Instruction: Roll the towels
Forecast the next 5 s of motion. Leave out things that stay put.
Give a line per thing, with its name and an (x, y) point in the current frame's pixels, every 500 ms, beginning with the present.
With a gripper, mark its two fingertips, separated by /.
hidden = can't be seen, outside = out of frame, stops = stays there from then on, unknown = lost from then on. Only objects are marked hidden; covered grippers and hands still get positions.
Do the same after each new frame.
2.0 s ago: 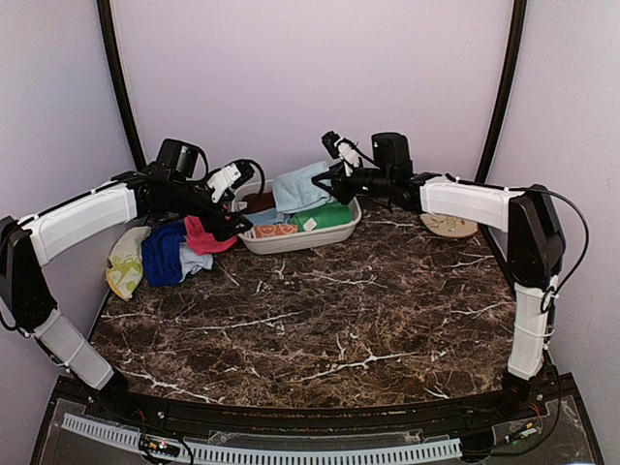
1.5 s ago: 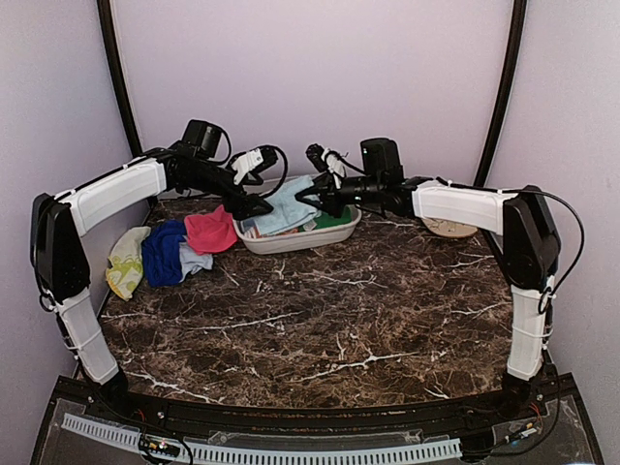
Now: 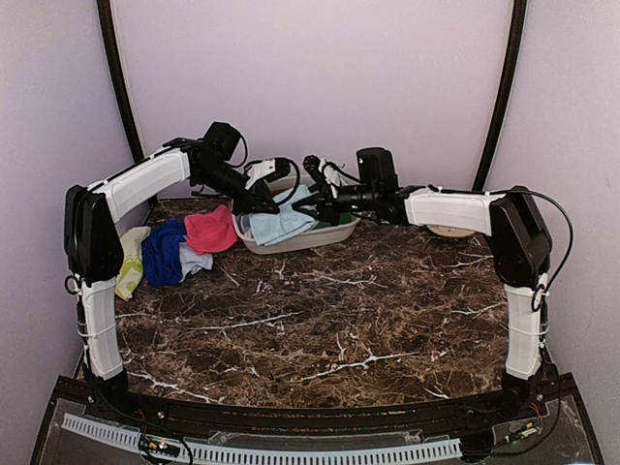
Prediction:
light blue rolled towel: (283, 217) (285, 177) (282, 184) (278, 192) (278, 195) (278, 196) (278, 196) (274, 196) stops
robot's left gripper: (279, 208)/(279, 210) (268, 165)/(269, 168) (268, 185)/(269, 189) (270, 197)/(270, 200) (268, 193)/(268, 194) (270, 202)/(270, 202) (262, 192)/(264, 197) (260, 201)/(265, 209) (270, 213)/(271, 215) (257, 201)/(272, 218) (234, 169)/(254, 188)
robot's right gripper: (293, 206)/(295, 199) (328, 181)/(338, 172) (333, 191)/(343, 183) (334, 192)/(344, 185) (335, 196)/(342, 191) (334, 200)/(341, 195) (334, 202)/(341, 198) (333, 200)/(340, 196) (334, 203)/(341, 199) (334, 200)/(344, 195) (338, 193)/(352, 187)

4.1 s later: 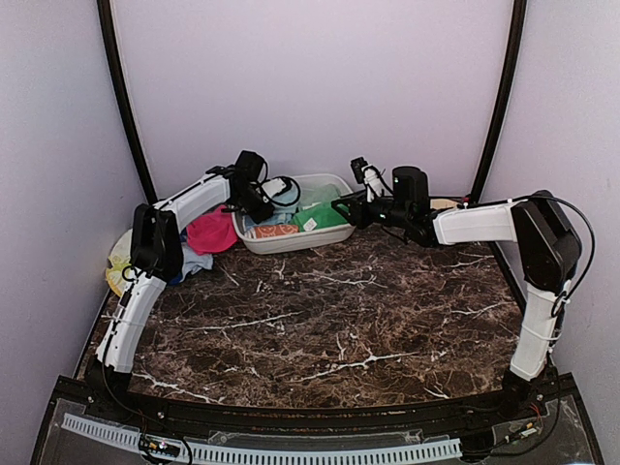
royal blue towel: (163, 253) (163, 253) (163, 253) (163, 253) (163, 253) (155, 235) (186, 203) (211, 171) (204, 159) (223, 218) (318, 244)
pink towel: (210, 231) (210, 231) (210, 231) (210, 231) (210, 231) (210, 231) (215, 234) (221, 237) stops
robot's left gripper: (268, 213)/(270, 216) (255, 195)/(273, 213) (216, 175)/(236, 192) (145, 240)/(166, 251) (152, 245)/(164, 251) (155, 213)/(156, 213) (185, 131)/(185, 131) (186, 66)/(186, 66) outside (223, 33)/(223, 33) (330, 52)/(330, 52)
robot's right gripper: (334, 203)/(341, 200) (335, 196)/(346, 191) (340, 195)/(353, 189) (330, 211)/(341, 205) (334, 224)/(342, 221) (342, 223)/(349, 220) (350, 216)/(356, 214) (359, 213)/(366, 211) (360, 210)/(368, 208) (361, 210)/(368, 208) (373, 209)/(381, 208)

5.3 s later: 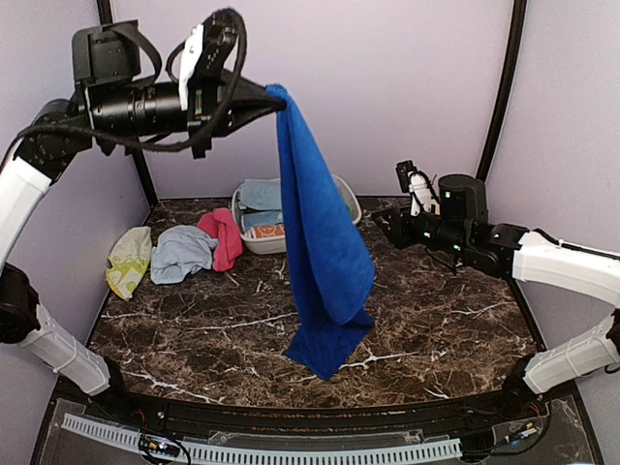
royal blue towel: (325, 247) (284, 323) (276, 316) (262, 290) (280, 294) (301, 302) (321, 309) (332, 313) stops
robot's left gripper: (287, 94)/(287, 94) (218, 238)/(218, 238) (202, 246)/(202, 246) (190, 224)/(190, 224) (165, 177)/(165, 177) (194, 263)/(194, 263) (202, 274)/(204, 308) (240, 327)/(232, 351) (239, 332)/(234, 350) (240, 334)/(235, 353) (237, 328)/(237, 328)
robot's right gripper: (374, 215)/(382, 213) (350, 264)/(361, 256) (343, 339)/(346, 330) (351, 297)/(351, 297) (403, 246)/(403, 246) (392, 267)/(392, 267) (366, 266)/(366, 266) (368, 265)/(371, 263) (378, 269)/(388, 264) (381, 283)/(393, 278) (376, 277)/(379, 276)

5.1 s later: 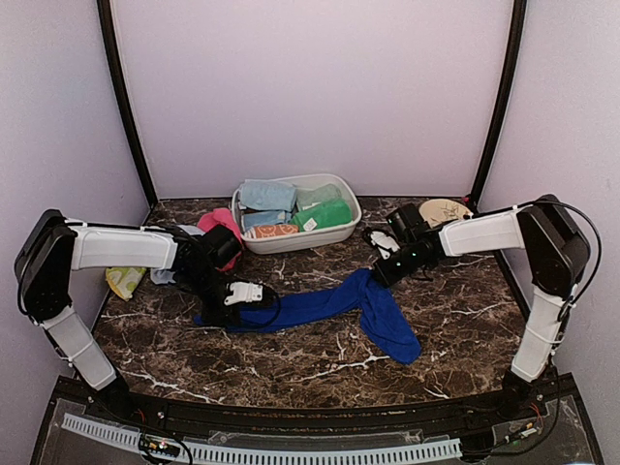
royal blue towel: (332, 312) (323, 277) (313, 251) (304, 273) (293, 330) (293, 330) (293, 330) (293, 330) (293, 330) (298, 326) (312, 310)
robot's left gripper: (238, 324)/(238, 324) (230, 267)/(230, 267) (159, 178)/(159, 178) (151, 233)/(151, 233) (183, 300)/(184, 303) (193, 274)/(198, 300) (190, 309)/(192, 332) (194, 313)/(195, 322) (195, 316)/(195, 316) (194, 291)/(194, 291) (179, 272)/(179, 272)
robot's right gripper: (376, 276)/(376, 276) (394, 242)/(394, 242) (438, 203)/(438, 203) (440, 215)/(440, 215) (378, 265)/(385, 262) (385, 275)/(399, 267) (396, 320)/(411, 314) (400, 316)/(408, 316) (398, 312)/(400, 312) (402, 299)/(402, 299) (421, 248)/(421, 248)

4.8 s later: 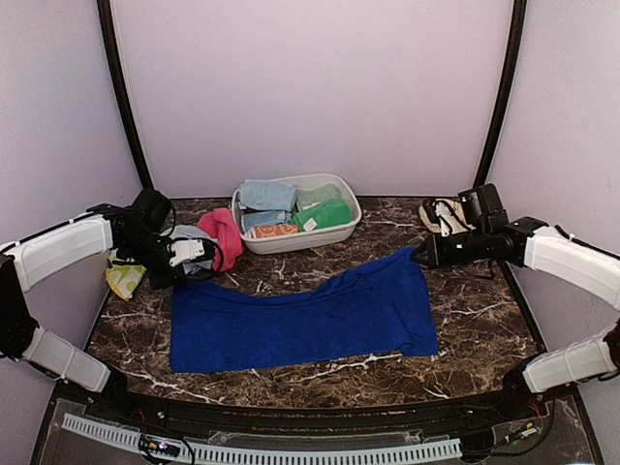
royal blue towel: (306, 321) (321, 294) (310, 285) (300, 325) (300, 329) (300, 327) (300, 327) (300, 327) (302, 311) (303, 308) (303, 318)
robot's left gripper: (185, 281)/(185, 281) (154, 223)/(154, 223) (106, 210)/(106, 210) (159, 290)/(159, 290) (177, 273)/(177, 273) (179, 278)/(179, 278) (179, 274)/(179, 274) (178, 274)/(179, 274) (175, 260)/(175, 260) (174, 265)/(174, 266) (171, 284)/(171, 284)
robot's right gripper: (413, 256)/(413, 256) (453, 228)/(453, 228) (498, 229)/(498, 229) (448, 285)/(448, 285) (430, 284)/(435, 284) (419, 258)/(439, 259) (411, 280)/(422, 280) (418, 286)/(418, 286) (419, 255)/(419, 255) (429, 265)/(429, 265) (432, 285)/(432, 285)

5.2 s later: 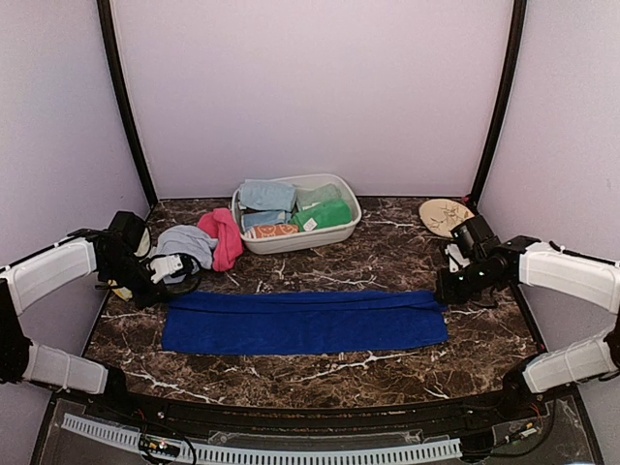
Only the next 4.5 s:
robot's left gripper: (168, 299)/(168, 299) (164, 321)/(164, 321) (162, 322)/(164, 329) (163, 292)/(168, 312) (177, 311)/(181, 322) (169, 322)/(174, 337) (171, 338)/(174, 347) (171, 339)/(172, 340) (164, 337)/(164, 341) (162, 301)/(163, 321)
robot's right gripper: (437, 297)/(437, 297) (446, 312)/(446, 312) (447, 320)/(451, 320) (443, 293)/(454, 296) (421, 318)/(429, 321) (429, 328)/(438, 330) (419, 308)/(429, 310) (398, 305)/(407, 307) (398, 300)/(405, 302) (403, 300)/(411, 301)

